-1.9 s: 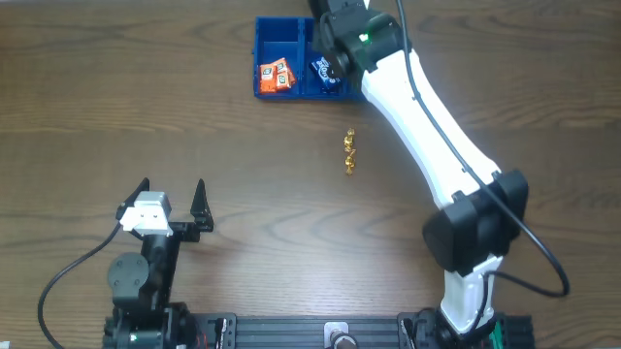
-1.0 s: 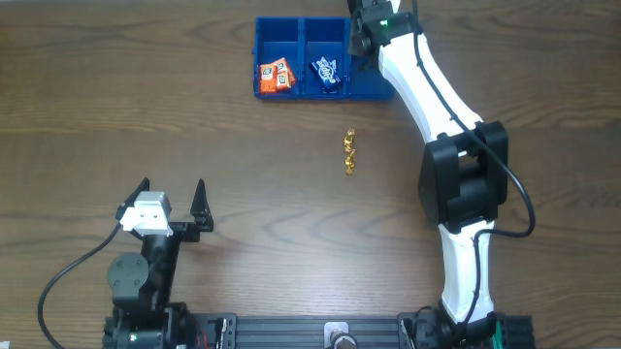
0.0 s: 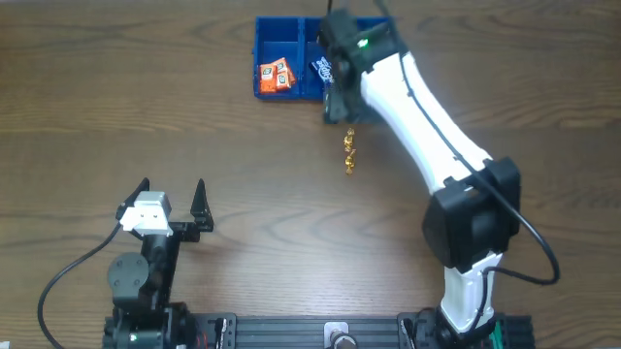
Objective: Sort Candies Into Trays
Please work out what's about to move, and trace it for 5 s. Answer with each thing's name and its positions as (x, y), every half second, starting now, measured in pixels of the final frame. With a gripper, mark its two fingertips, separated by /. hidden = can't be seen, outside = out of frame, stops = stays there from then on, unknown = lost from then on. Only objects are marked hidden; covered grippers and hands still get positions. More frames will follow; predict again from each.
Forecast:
gold wrapped candy: (350, 162) (350, 162) (350, 162) (350, 164) hidden hidden hidden (361, 74) hidden hidden hidden
right gripper: (339, 118)/(363, 118) (338, 157)/(363, 157) (340, 161)/(360, 161) (344, 161)/(355, 161) (354, 106)/(362, 106) (363, 68)/(370, 68) (364, 69)/(371, 69) (354, 68)/(376, 68) (329, 107)/(353, 107) (334, 132)/(358, 132) (340, 139)/(356, 139)

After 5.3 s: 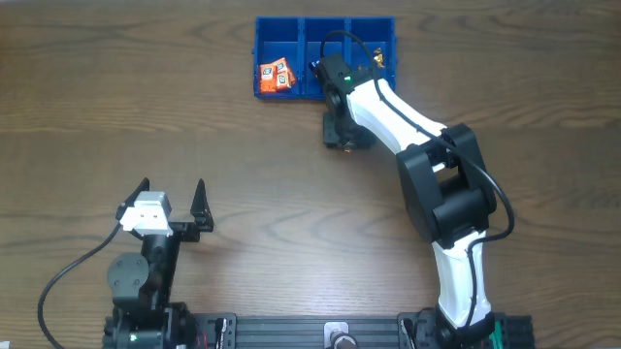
gold wrapped candy: (349, 141) (347, 142) hidden hidden hidden (379, 80) stops
right gripper: (343, 140)/(354, 140) (344, 140)/(352, 140) (369, 79)/(376, 79) (379, 54)/(386, 54) (369, 64)/(383, 64) (386, 57)/(416, 55) (476, 52)/(533, 46) (446, 152)/(507, 156) (425, 169)/(484, 160) (423, 174)/(480, 168) (422, 177)/(477, 173)

